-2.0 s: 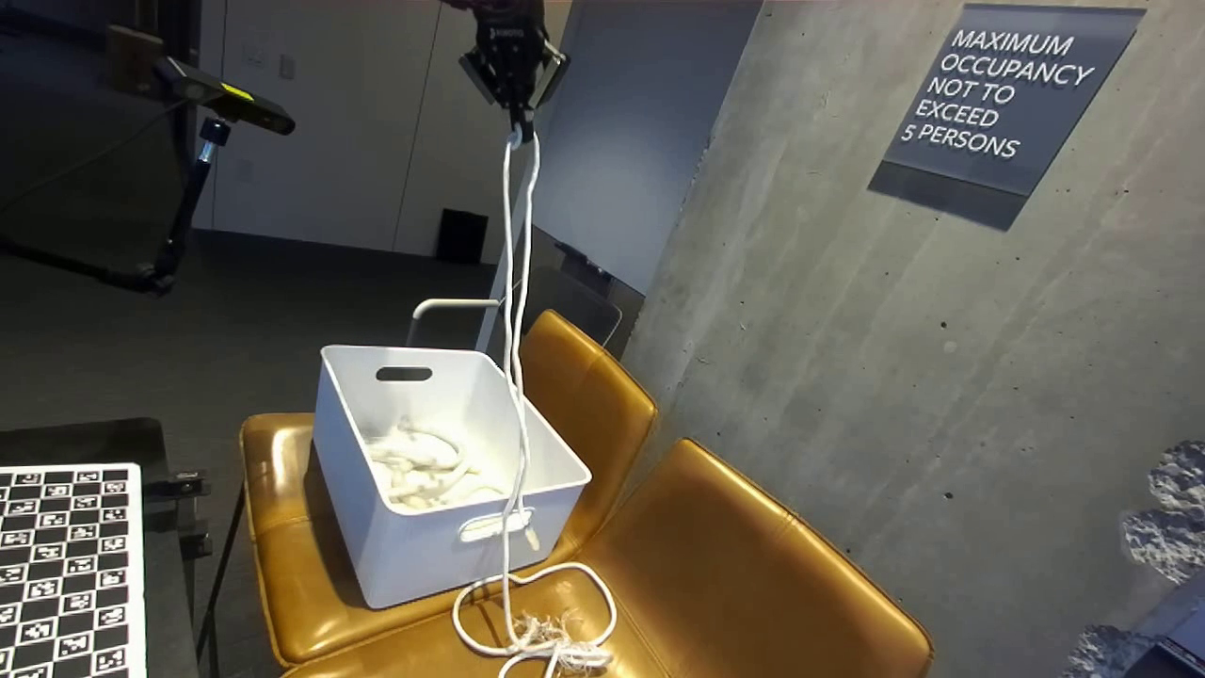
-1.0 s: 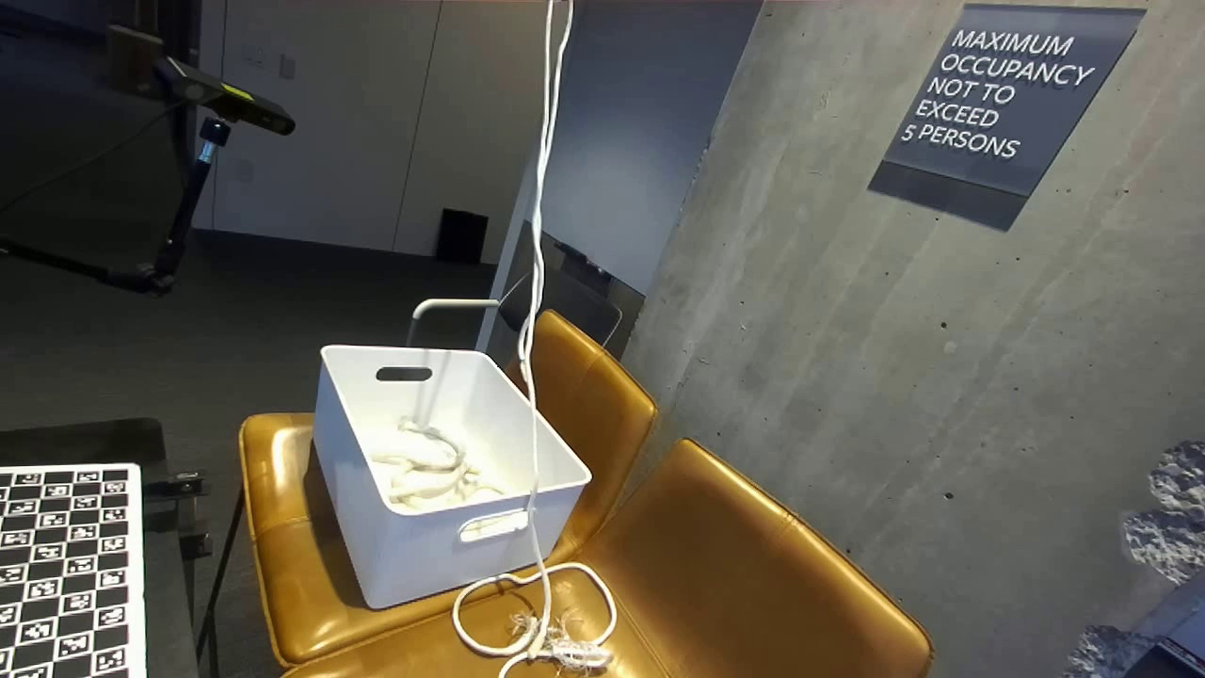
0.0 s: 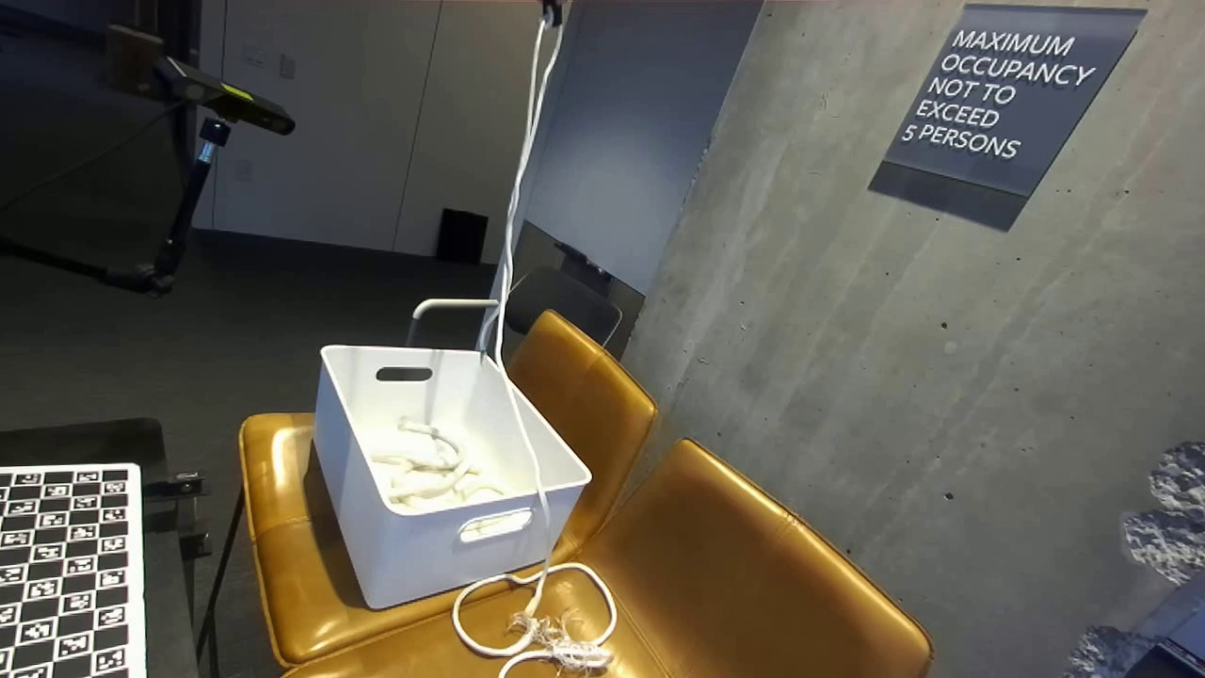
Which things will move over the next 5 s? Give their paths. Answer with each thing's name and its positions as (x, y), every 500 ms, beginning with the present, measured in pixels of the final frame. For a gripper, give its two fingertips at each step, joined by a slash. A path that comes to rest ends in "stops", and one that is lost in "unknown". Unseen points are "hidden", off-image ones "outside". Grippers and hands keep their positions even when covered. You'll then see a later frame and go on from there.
long white rope: (514, 301) (493, 372) (475, 439) (467, 483) (467, 486) (467, 486) (467, 486) (467, 486) (467, 485) (469, 469) (477, 431)
gripper: (558, 28)/(555, 28) (542, 162)/(539, 161) (484, 248)/(481, 247) (454, 322)/(426, 307) (523, 375)/(462, 354) (530, 418)/(464, 402) (533, 464)/(468, 460) (535, 498)/(483, 501) (523, 504)/(508, 506) (530, 466)/(527, 466) (533, 338)/(531, 339)

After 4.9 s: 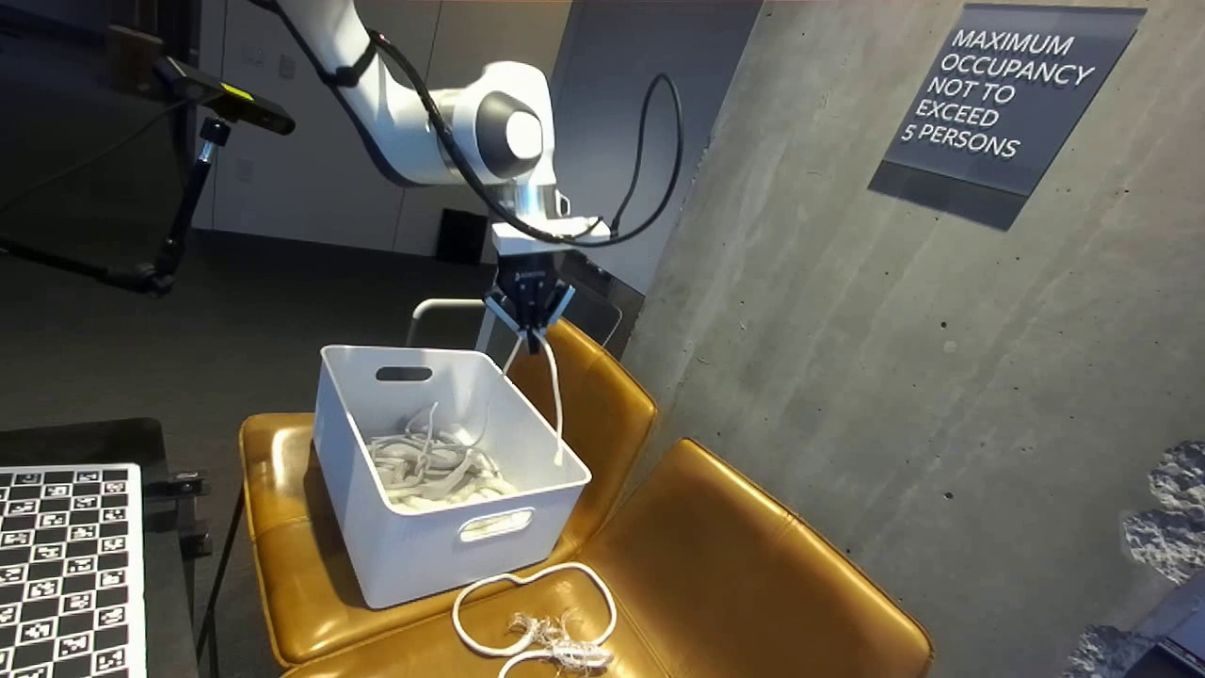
long white rope: (480, 429) (456, 444) (442, 459) (437, 467) stops
gripper: (536, 354)/(534, 355) (498, 336)/(495, 337) (491, 395)/(454, 397) (561, 453)/(485, 445) (620, 529)/(540, 515) (624, 572)/(549, 564) (616, 600)/(546, 596) (630, 636)/(561, 633) (636, 657)/(568, 654) (624, 672)/(572, 670) outside

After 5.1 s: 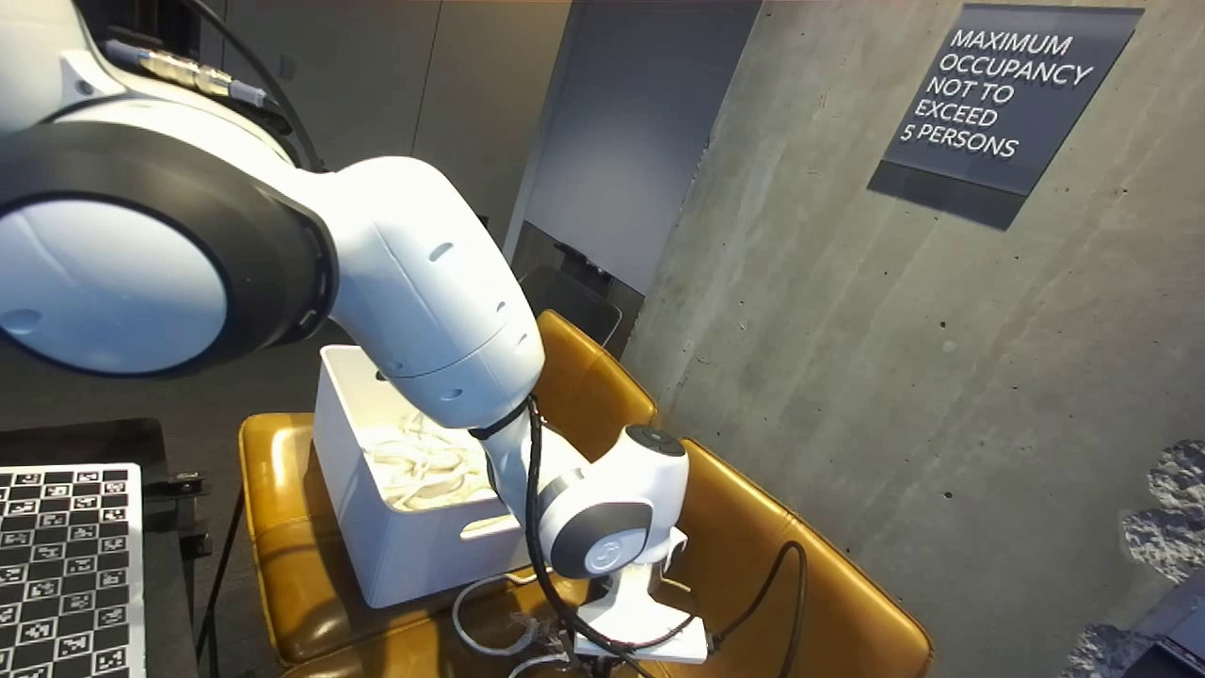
short frayed white rope: (554, 667) (554, 653) (555, 638) (578, 536) (572, 380) (517, 416) (461, 451) (439, 468) stops
gripper: outside outside (604, 614)/(604, 614) (611, 481)/(610, 481) (579, 324)/(579, 324) (513, 261)/(513, 261) (488, 321)/(472, 322) (523, 348)/(469, 347) (599, 473)/(520, 464) (621, 568)/(544, 553) (588, 605)/(519, 592)

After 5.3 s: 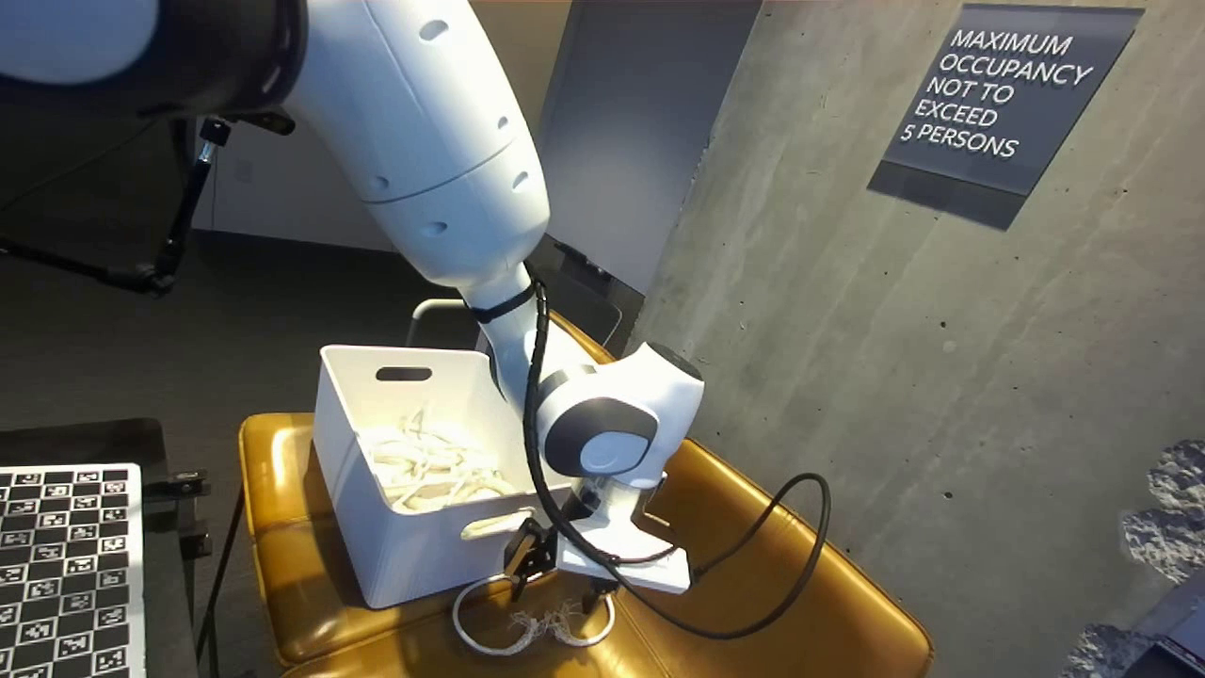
looped white rope with frayed ends: (533, 608) (533, 608) (532, 609) (528, 613) (519, 627) (526, 590) (540, 535) (558, 394) (506, 286) (448, 452) (441, 470)
gripper: (583, 608)/(518, 597) (577, 630)/(516, 623) (563, 631)/(505, 632) (549, 645)/(512, 646) (523, 672)/(520, 672) (528, 645)/(528, 645) (568, 506)/(568, 506) (568, 328)/(568, 328) (538, 243)/(538, 243) (530, 285)/(502, 284) (528, 301)/(465, 296)

